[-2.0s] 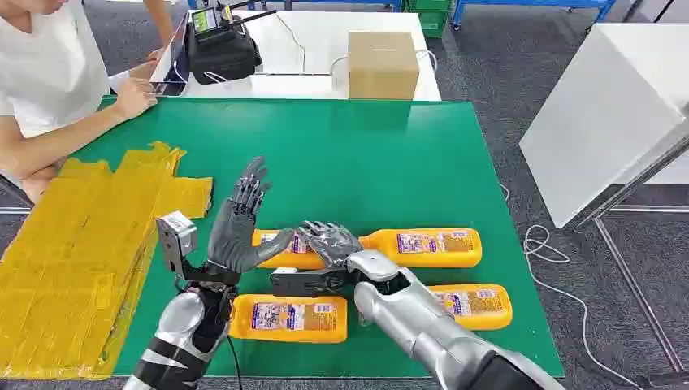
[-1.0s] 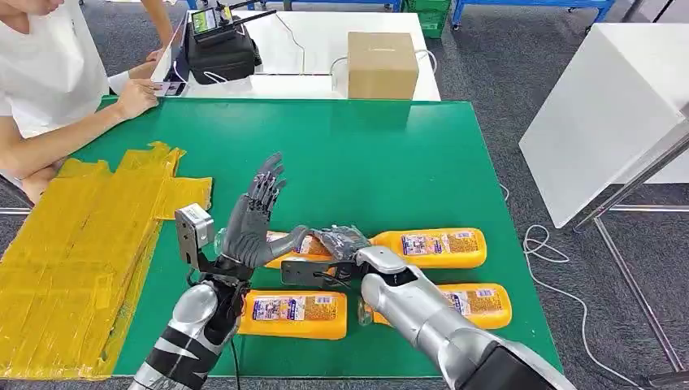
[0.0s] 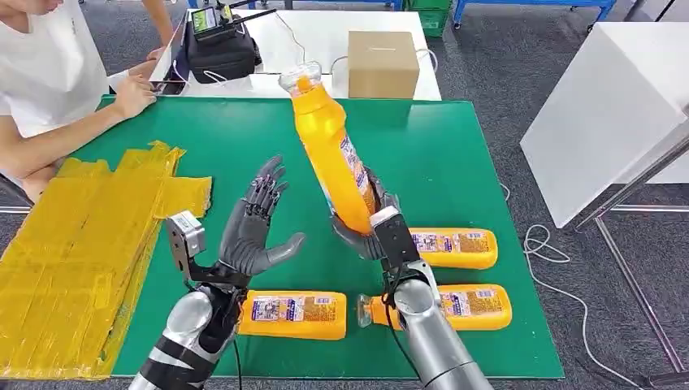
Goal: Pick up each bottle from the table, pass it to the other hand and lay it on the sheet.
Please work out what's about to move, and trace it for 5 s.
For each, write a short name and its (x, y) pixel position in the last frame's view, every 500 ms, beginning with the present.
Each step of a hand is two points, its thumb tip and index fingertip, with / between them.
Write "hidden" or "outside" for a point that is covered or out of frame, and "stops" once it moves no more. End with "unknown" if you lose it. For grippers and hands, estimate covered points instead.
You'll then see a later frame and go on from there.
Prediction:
orange juice bottle: (334, 154) (264, 194) (234, 210) (216, 212) (181, 201) (136, 185) (144, 181) (145, 218) (141, 223) (124, 243) (130, 235)
left robot hand: (303, 237)/(280, 157) (296, 232)/(270, 154) (285, 238)/(270, 157) (264, 234)/(253, 173) (217, 225)/(198, 170) (154, 219)/(125, 149) (151, 200)/(136, 158) (154, 228)/(145, 200) (151, 233)/(140, 205) (143, 256)/(137, 217) (146, 251)/(140, 205)
right robot hand: (334, 219)/(366, 169) (289, 255)/(307, 193) (276, 263)/(286, 198) (266, 265)/(265, 194) (297, 250)/(324, 175) (358, 225)/(439, 148) (409, 221)/(517, 138) (395, 222)/(492, 134) (389, 222)/(483, 133) (369, 229)/(451, 138) (363, 233)/(444, 141)

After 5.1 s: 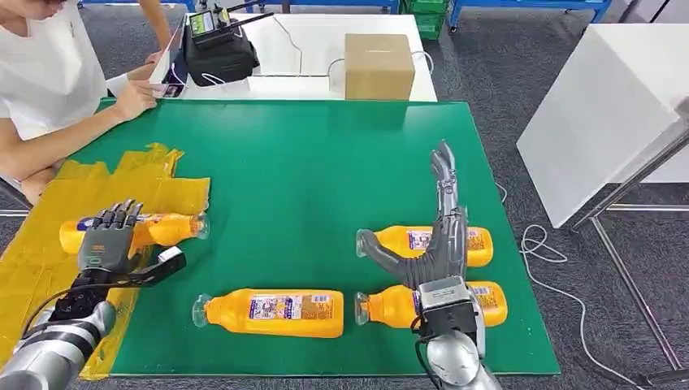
orange juice bottle: (131, 233) (131, 238) (136, 241) (138, 236) (158, 187) (163, 144) (167, 100) (168, 92) stops
orange juice bottle: (274, 314) (274, 314) (274, 314) (274, 314) (274, 314) (274, 314) (274, 314) (279, 307) (282, 299) (281, 294) (279, 293)
left robot hand: (146, 250)/(141, 203) (153, 256)/(143, 203) (180, 257)/(182, 205) (204, 258)/(206, 196) (227, 254)/(215, 178) (228, 243)/(202, 166) (228, 233)/(190, 155) (228, 231)/(189, 154) (229, 233)/(190, 156) stops
right robot hand: (362, 234)/(442, 142) (362, 234)/(439, 142) (362, 234)/(437, 143) (348, 249)/(408, 154) (295, 313)/(296, 205) (298, 319)/(286, 233) (301, 325)/(276, 261) (313, 322)/(290, 261) (322, 315)/(304, 254) (319, 310)/(301, 251) (309, 310)/(285, 250)
human hand on the left: (151, 85)/(164, 88) (148, 86)/(155, 100) (132, 112)/(151, 120) (88, 214)/(119, 233) (145, 165)/(139, 201) (145, 126)/(146, 154) (144, 86)/(154, 107) (145, 80)/(155, 98) stops

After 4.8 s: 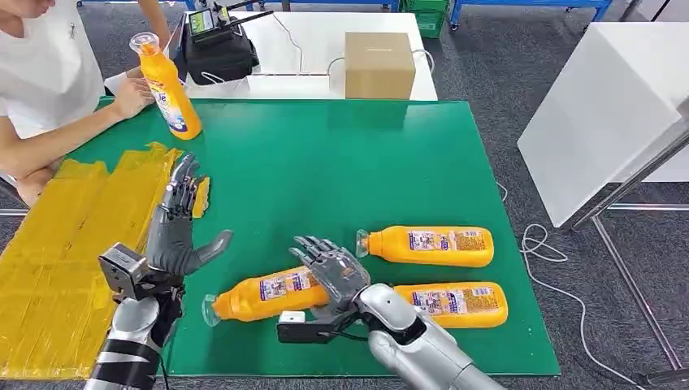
orange juice bottle: (280, 293) (279, 293) (284, 267) (289, 240) (361, 185) (350, 174) (285, 204) (252, 220) (241, 222) (228, 220) (209, 212)
left robot hand: (230, 232)/(194, 155) (233, 225)/(195, 148) (238, 226)/(201, 149) (244, 227)/(208, 150) (242, 240)/(212, 159) (249, 243)/(240, 160) (257, 238)/(259, 156) (257, 236)/(259, 157) (251, 235)/(256, 157) (236, 227)/(235, 165) (221, 215)/(208, 169)
right robot hand: (312, 310)/(291, 250) (304, 309)/(277, 251) (305, 289)/(292, 236) (306, 269)/(307, 222) (358, 232)/(387, 189) (349, 227)/(383, 180) (301, 252)/(322, 197) (276, 266)/(291, 208) (266, 268)/(279, 211) (257, 268)/(267, 210) (256, 267)/(272, 202)

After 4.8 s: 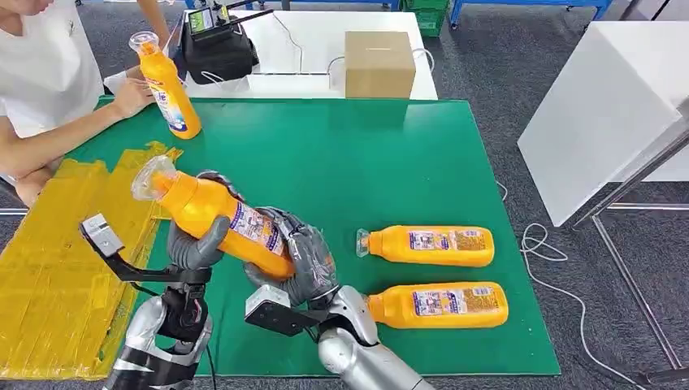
orange juice bottle: (217, 219) (196, 203) (174, 187) (137, 212) (132, 241) (140, 234) (148, 221) (151, 217) (156, 211) (153, 175) (148, 120)
left robot hand: (225, 220)/(216, 173) (216, 209)/(196, 162) (206, 198)/(176, 151) (181, 222)/(181, 176) (176, 249)/(183, 214) (163, 259)/(170, 216) (154, 255)/(160, 210) (165, 250)/(170, 208) (188, 247)/(161, 179) (199, 259)/(144, 155) (195, 276)/(149, 158)
right robot hand: (249, 268)/(257, 209) (268, 266)/(294, 192) (287, 264)/(331, 176) (355, 254)/(406, 157) (399, 252)/(445, 154) (406, 250)/(455, 155) (406, 249)/(456, 159) (407, 248)/(457, 162) (413, 246)/(471, 161) (424, 243)/(469, 160) (439, 236)/(448, 159)
human hand on the left: (145, 83)/(155, 98) (145, 83)/(155, 98) (145, 83)/(155, 98) (143, 83)/(152, 97) (143, 83)/(152, 98) (143, 83)/(153, 98) (139, 78)/(150, 91) (106, 157)/(120, 153) (104, 192)/(108, 205) (133, 160)/(140, 187) (149, 134)/(180, 143)

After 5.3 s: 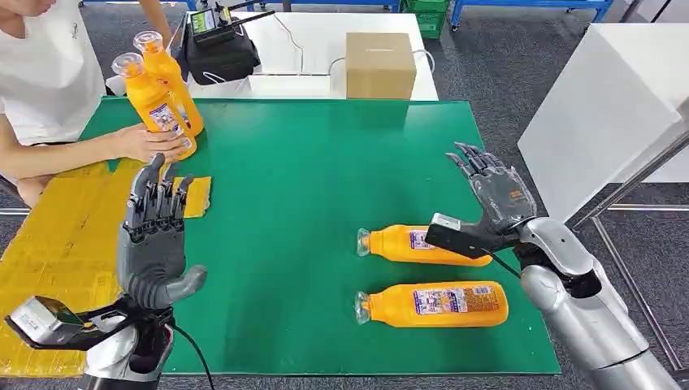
orange juice bottle: (430, 247) (430, 247) (430, 247) (429, 246) (429, 242) (430, 237) (435, 202) (436, 150) (417, 141) (323, 179) (244, 212)
left robot hand: (202, 270)/(160, 155) (207, 257)/(167, 146) (211, 246)/(174, 138) (219, 240)/(184, 136) (225, 234)/(193, 131) (233, 230)/(203, 124) (258, 244)/(239, 143) (294, 261)/(294, 170) (308, 260)/(317, 173) (295, 256)/(304, 168) (283, 250)/(288, 168)
right robot hand: (449, 229)/(448, 154) (441, 247)/(433, 183) (436, 262)/(421, 209) (442, 266)/(425, 218) (447, 263)/(436, 219) (448, 257)/(440, 217) (452, 234)/(456, 193) (438, 200)/(467, 157) (393, 193)/(440, 160) (328, 228)/(356, 183) (274, 259)/(282, 200)
human hand on the left: (146, 126)/(181, 134) (145, 128)/(168, 137) (143, 119)/(156, 130) (138, 80)/(150, 95) stops

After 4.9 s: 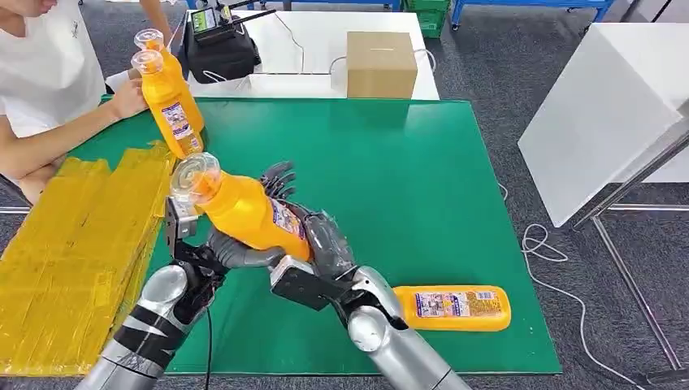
orange juice bottle: (244, 212) (243, 211) (234, 206) (139, 170) (95, 168) (86, 187) (103, 205) (137, 221) (158, 230) (160, 224) (162, 219)
left robot hand: (283, 252)/(291, 164) (282, 244)/(275, 184) (271, 233)/(256, 187) (184, 187)/(114, 173) (135, 183)/(65, 167) (111, 207)/(79, 167) (119, 224)/(107, 178) (147, 236)/(146, 196) (165, 243)/(169, 204) (161, 240)/(166, 198) (157, 236)/(162, 197)
right robot hand: (274, 259)/(285, 201) (274, 260)/(270, 195) (266, 259)/(258, 190) (330, 256)/(364, 182) (391, 250)/(440, 172) (452, 241)/(497, 160) (465, 234)/(511, 156) (446, 230)/(496, 157) (433, 227)/(486, 159) (427, 224)/(479, 158) (422, 222)/(474, 154)
human hand on the left: (141, 82)/(152, 99) (140, 82)/(151, 99) (139, 82)/(150, 98) (140, 83)/(151, 100) (139, 84)/(151, 100) (137, 83)/(148, 99) (136, 83)/(148, 99) (136, 83)/(148, 99) (137, 83)/(149, 99) (136, 79)/(146, 91) (128, 81)/(140, 87)

